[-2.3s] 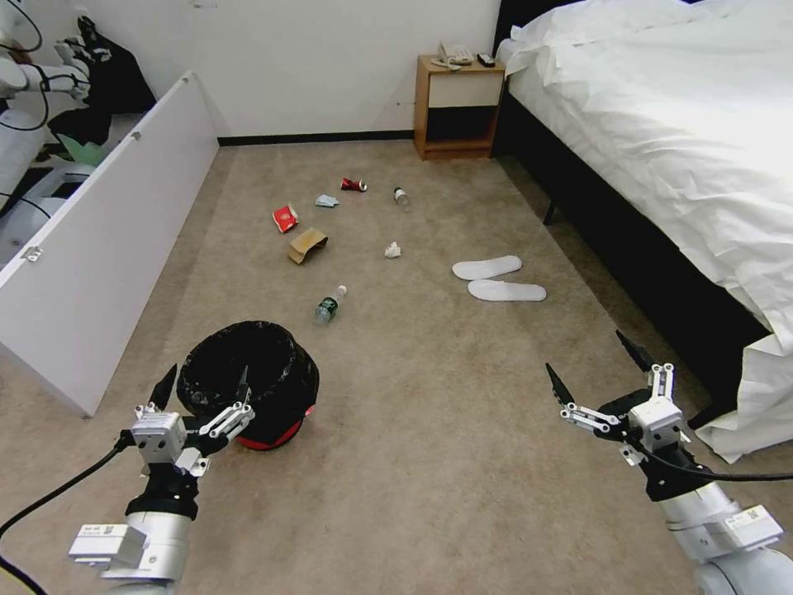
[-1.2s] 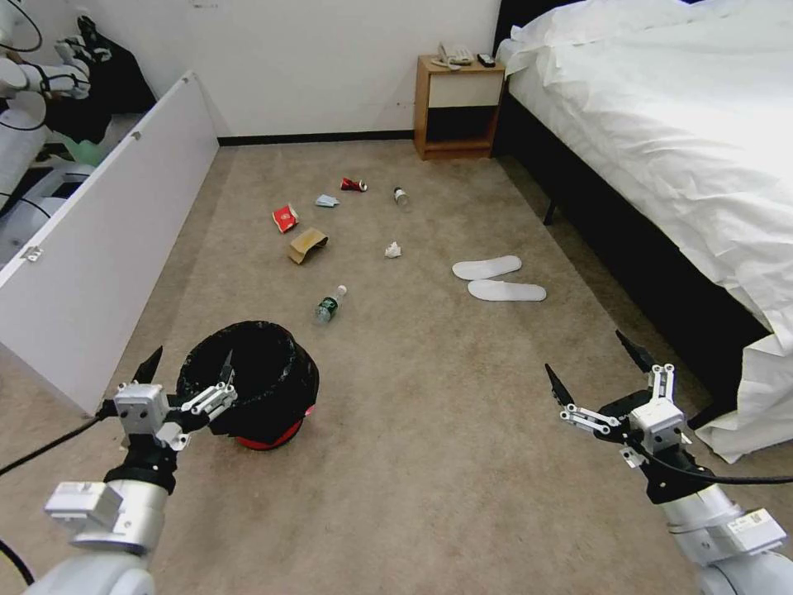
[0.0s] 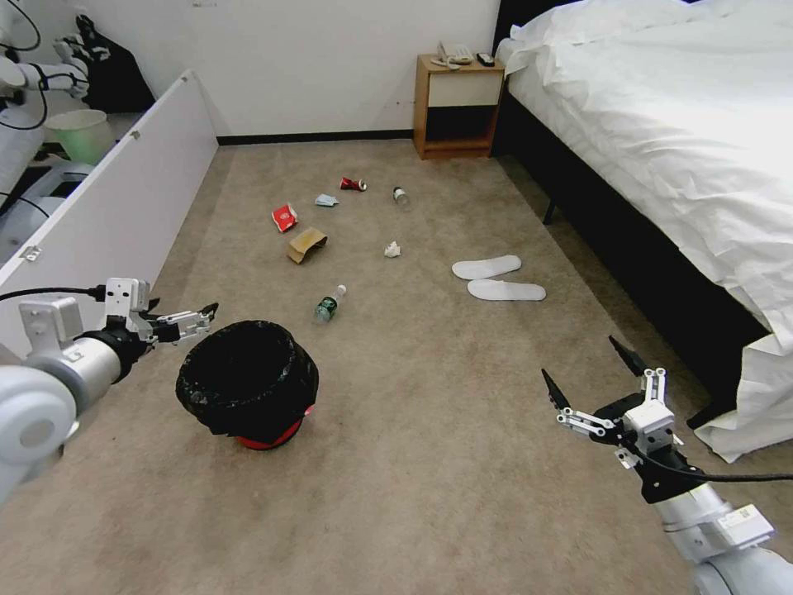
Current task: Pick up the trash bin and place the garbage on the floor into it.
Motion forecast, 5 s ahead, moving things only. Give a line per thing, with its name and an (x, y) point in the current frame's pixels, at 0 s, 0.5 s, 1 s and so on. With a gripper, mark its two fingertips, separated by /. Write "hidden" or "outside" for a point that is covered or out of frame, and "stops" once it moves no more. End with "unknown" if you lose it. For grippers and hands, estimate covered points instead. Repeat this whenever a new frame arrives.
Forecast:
robot's left gripper: (156, 305)/(217, 308) (161, 318)/(213, 324) (138, 324)/(189, 330) (130, 355)/(181, 357) (130, 375)/(180, 370) (152, 367)/(197, 357) (167, 362)/(211, 351) (180, 363)/(221, 352) (170, 365)/(211, 351) (174, 376)/(214, 361) (198, 376)/(236, 362)
robot's right gripper: (613, 343)/(546, 375) (602, 344)/(537, 377) (596, 348)/(533, 381) (588, 350)/(527, 384) (567, 346)/(509, 382) (560, 342)/(504, 380) (556, 342)/(501, 378) (561, 341)/(507, 376) (561, 344)/(507, 379) stops

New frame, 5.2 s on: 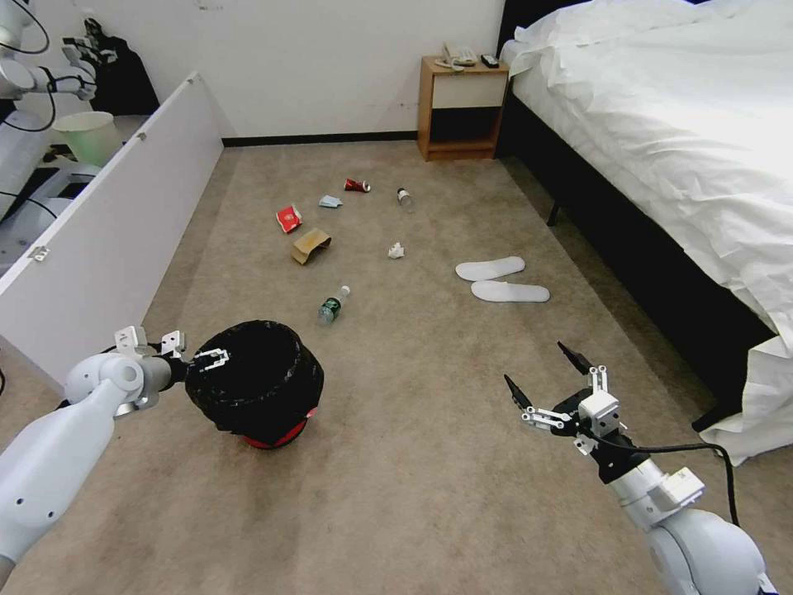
red trash bin with black liner: (255, 383) (254, 384) (260, 384) (264, 385) (267, 394) (269, 404) (274, 410) (300, 409) (342, 418) (342, 403) (347, 404)
robot's left gripper: (202, 377)/(235, 363) (212, 379)/(224, 374) (224, 379)/(225, 378) (226, 383)/(227, 383) (206, 397)/(206, 397) (197, 399)/(197, 399) (228, 394)/(228, 394) (251, 386)/(251, 386) (292, 384)/(292, 384) (292, 368)/(292, 368) (292, 376)/(292, 376)
robot's right gripper: (561, 348)/(508, 380) (559, 349)/(506, 381) (562, 348)/(508, 379) (565, 347)/(511, 378) (584, 339)/(525, 370) (587, 330)/(526, 362) (592, 335)/(529, 369) (593, 339)/(530, 372) (591, 344)/(528, 381) (596, 347)/(531, 383) (612, 342)/(542, 372)

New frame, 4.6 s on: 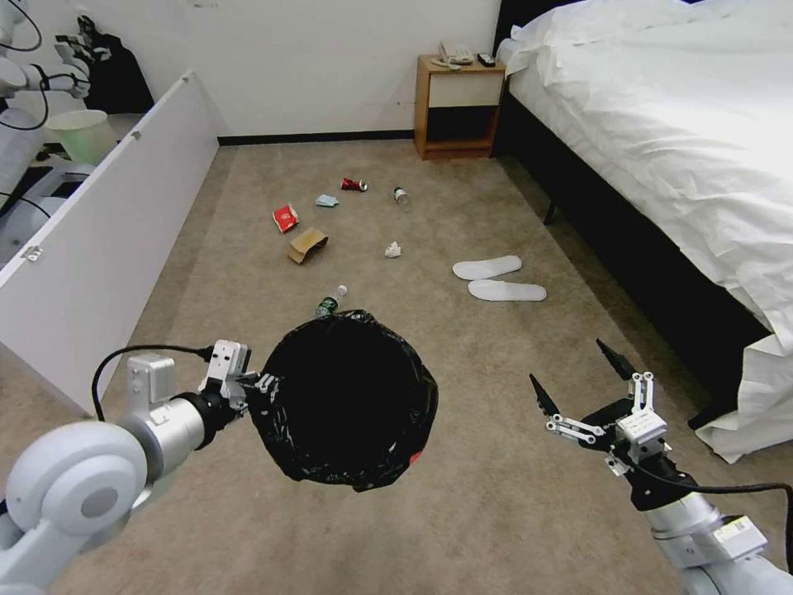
red trash bin with black liner: (342, 400) (348, 406) (345, 403) (340, 399) (334, 395) (332, 398) (330, 402) (328, 407) (328, 407) (328, 407) (321, 406)
robot's left gripper: (291, 370)/(292, 370) (292, 378)/(292, 378) (297, 383)/(298, 383) (291, 383)/(291, 383) (276, 379)/(276, 379) (271, 382)/(271, 382) (266, 387)/(267, 387) (268, 389)/(268, 389) (267, 392)/(268, 392) (268, 393)/(268, 393) (259, 390)/(259, 390)
robot's right gripper: (601, 346)/(534, 380) (613, 341)/(543, 371) (618, 339)/(546, 367) (614, 338)/(543, 367) (605, 340)/(535, 372) (602, 339)/(533, 372) (593, 342)/(526, 376) stops

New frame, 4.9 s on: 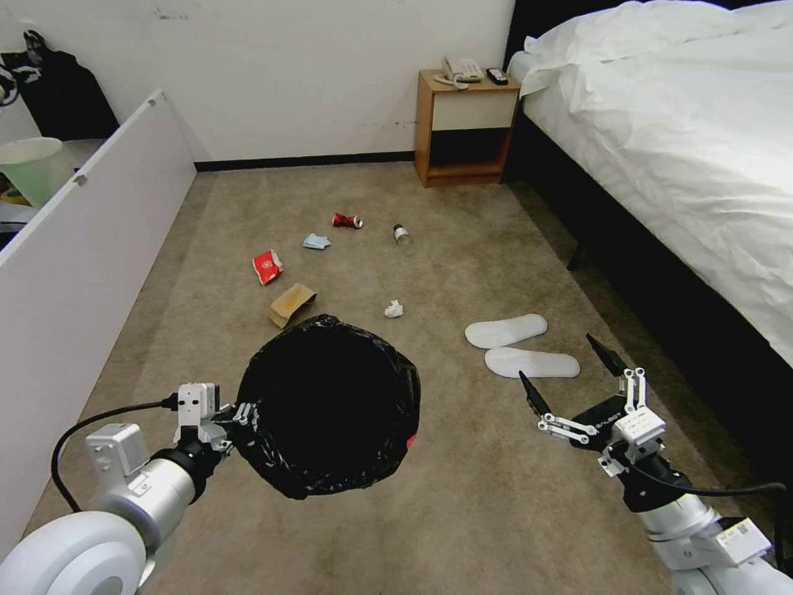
red trash bin with black liner: (327, 407) (300, 403) (285, 400) (281, 399) (284, 400) (284, 398) (288, 395) stops
robot's left gripper: (265, 390)/(266, 390) (234, 390)/(234, 390) (223, 388)/(223, 388) (221, 390)/(221, 390) (224, 391)/(224, 391) (224, 391)/(224, 390) (227, 386)/(228, 385) stops
robot's right gripper: (591, 341)/(524, 378) (578, 339)/(515, 377) (575, 337)/(513, 376) (567, 339)/(507, 377) stops

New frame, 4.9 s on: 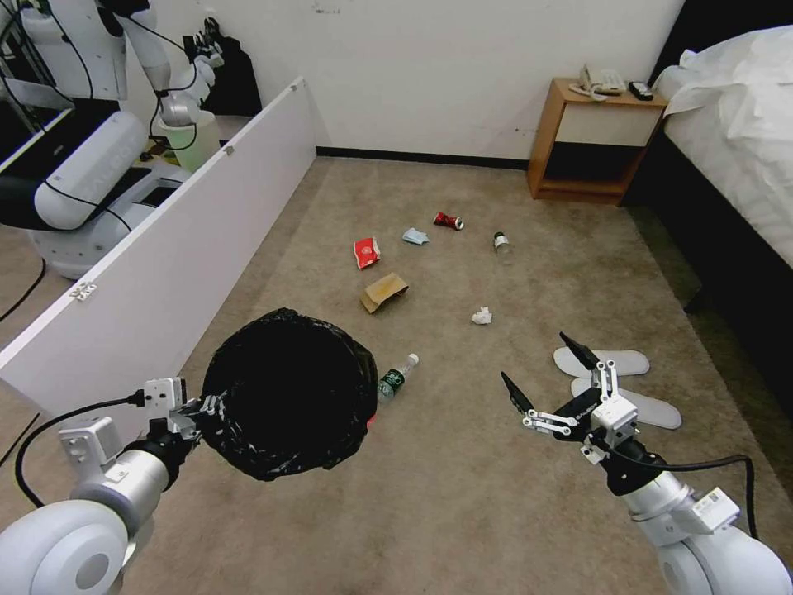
red trash bin with black liner: (289, 394) (290, 395) (291, 396) (289, 397) (288, 395) (287, 396) (289, 397) (291, 397) (289, 397) (278, 393) (270, 396)
robot's left gripper: (229, 384)/(229, 384) (229, 385)/(229, 385) (233, 387)/(234, 387) (231, 386)/(231, 386) (228, 385)/(228, 385) (229, 386)/(229, 386) (231, 386)/(231, 386) (232, 386)/(233, 386) (231, 386)/(231, 386) (220, 384)/(220, 384) (208, 389)/(209, 389)

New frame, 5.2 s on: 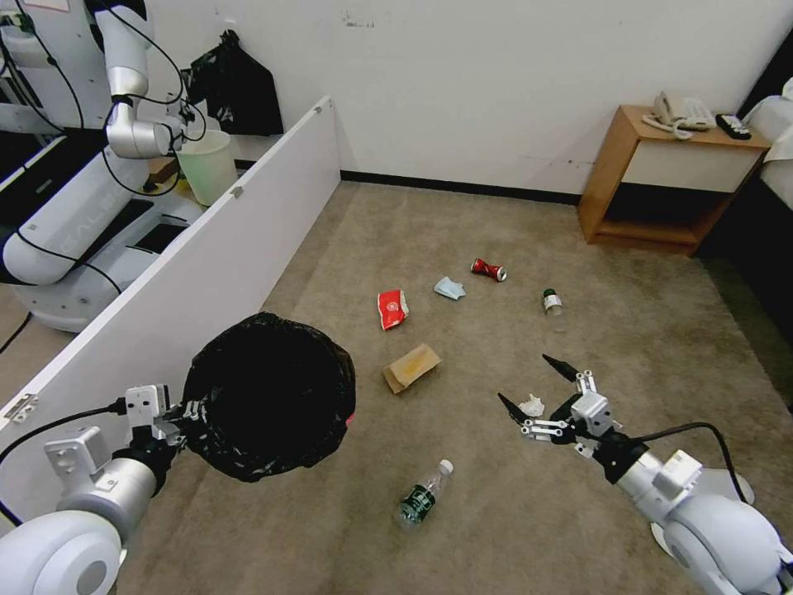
red trash bin with black liner: (268, 397) (268, 402) (260, 399) (261, 397) (263, 397) (264, 397) (265, 397) (264, 401) (263, 404) (261, 408) (256, 409)
robot's left gripper: (208, 389)/(208, 389) (208, 395)/(208, 395) (200, 395)/(200, 395) (202, 396)/(203, 395) (202, 394)/(202, 394) (201, 393)/(202, 393) (206, 396)/(206, 396) (210, 397)/(210, 397) (207, 403)/(207, 402) stops
robot's right gripper: (546, 360)/(502, 397) (536, 374)/(499, 410) (503, 381)/(473, 420) (475, 388)/(447, 423) (440, 386)/(407, 412) (444, 407)/(407, 421) (453, 456)/(406, 441) (458, 456)/(412, 431) (476, 460)/(431, 434) (473, 455)/(432, 428) (469, 476)/(428, 447)

